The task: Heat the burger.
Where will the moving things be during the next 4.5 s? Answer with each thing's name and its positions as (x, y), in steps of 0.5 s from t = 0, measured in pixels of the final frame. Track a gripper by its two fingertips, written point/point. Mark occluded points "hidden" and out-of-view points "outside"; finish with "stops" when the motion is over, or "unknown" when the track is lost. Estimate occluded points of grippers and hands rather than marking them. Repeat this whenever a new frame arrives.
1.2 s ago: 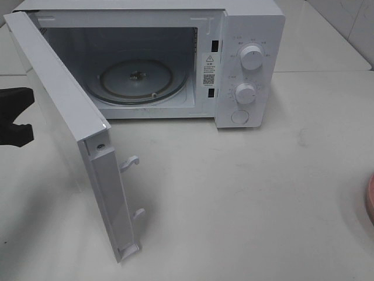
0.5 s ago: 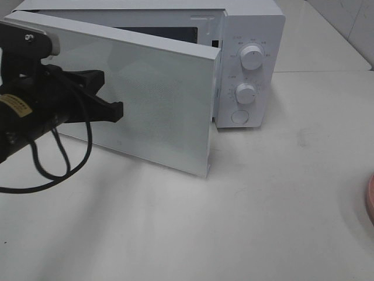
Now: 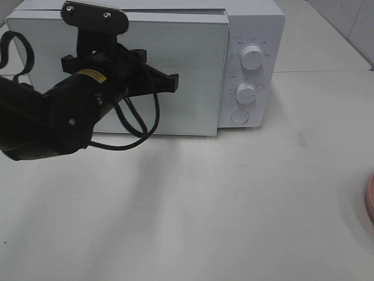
black robot gripper: (178, 83)/(146, 57) (205, 83)/(172, 61) (215, 92)/(187, 72) (212, 138)/(197, 115) (182, 173)/(161, 156) (127, 188)/(79, 186) outside outside outside outside

